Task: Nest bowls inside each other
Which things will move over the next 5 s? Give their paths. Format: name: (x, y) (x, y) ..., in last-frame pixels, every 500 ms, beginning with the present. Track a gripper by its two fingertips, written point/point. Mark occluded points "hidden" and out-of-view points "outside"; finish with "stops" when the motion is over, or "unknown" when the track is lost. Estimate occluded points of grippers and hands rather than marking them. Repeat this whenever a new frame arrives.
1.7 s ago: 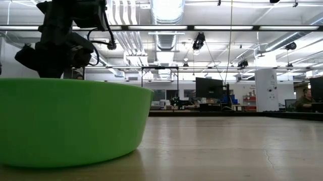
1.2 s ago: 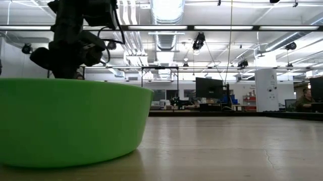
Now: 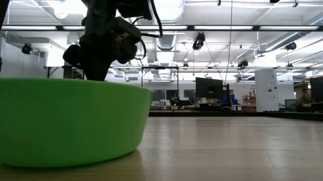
black robot gripper: (95, 92)/(98, 92) (101, 93)/(104, 93) (99, 94)/(103, 93) (98, 90)/(105, 87) (98, 86)/(108, 80) (118, 67)/(128, 61) (126, 60)/(136, 52) (137, 61)/(147, 50) (149, 61)/(158, 49) (143, 64)/(152, 54) (137, 67)/(145, 58)

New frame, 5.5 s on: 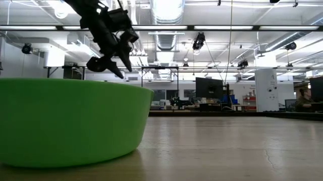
black robot gripper: (123, 78)/(131, 71) (104, 83)/(115, 82) (99, 85)/(111, 84) (96, 92)/(109, 91) (96, 98)/(109, 96) (98, 103)/(111, 100) (100, 105)/(110, 103) (103, 105)/(108, 104) (105, 104)/(108, 103) (107, 102)/(109, 102) (109, 96)/(112, 95)

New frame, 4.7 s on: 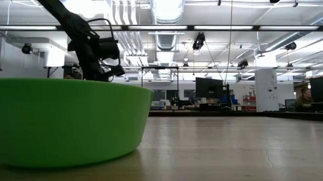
red plastic bowl: hidden (127, 92) (128, 85) (126, 79) (118, 77) (108, 74) (98, 72) (90, 75) (83, 80) (81, 87) (79, 90)
black robot gripper: (107, 102)/(110, 101) (110, 92)/(113, 92) (111, 85)/(113, 85) (107, 81)/(110, 80) (98, 78)/(101, 78) (88, 74)/(91, 74) (79, 73)/(82, 72) (70, 74)/(73, 74) (64, 78)/(67, 78) (62, 84)/(66, 84) (61, 84)/(69, 82)

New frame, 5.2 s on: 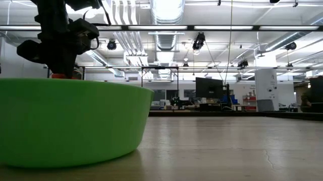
black robot gripper: (61, 83)/(70, 81) (55, 82)/(69, 78) (52, 84)/(67, 80) (49, 85)/(64, 83) (48, 85)/(63, 83) (53, 78)/(67, 74) (59, 71)/(71, 65) (64, 63)/(75, 55) (70, 53)/(82, 41) (73, 53)/(84, 39) (53, 48)/(59, 30)

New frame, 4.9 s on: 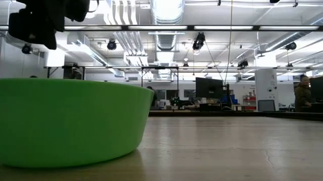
green plastic bowl: (65, 122) (65, 122) (65, 122) (65, 122) (65, 122) (65, 122) (65, 122) (68, 122) (70, 122) (70, 113) (67, 90)
black robot gripper: (54, 50)/(62, 32) (49, 41)/(51, 21) (51, 45)/(55, 24) (59, 55)/(65, 34) (65, 67)/(75, 46) (64, 83)/(74, 63) (57, 97)/(66, 82) (56, 103)/(62, 93) (54, 109)/(58, 104) (54, 102)/(57, 100) (57, 75)/(60, 73)

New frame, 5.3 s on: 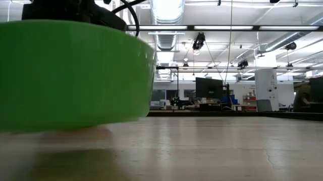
green plastic bowl: (65, 76) (70, 57) (72, 44) (74, 46) (77, 51) (80, 57) (80, 67) (80, 74) (79, 81) (79, 84) (79, 91)
black robot gripper: (58, 59)/(61, 58) (59, 48)/(62, 47) (58, 43)/(61, 42) (58, 47)/(61, 46) (59, 53)/(62, 52) (60, 59)/(63, 58) (61, 67)/(64, 66) (62, 72)/(65, 71) (62, 79)/(65, 78) (62, 82)/(66, 81) (59, 89)/(64, 88)

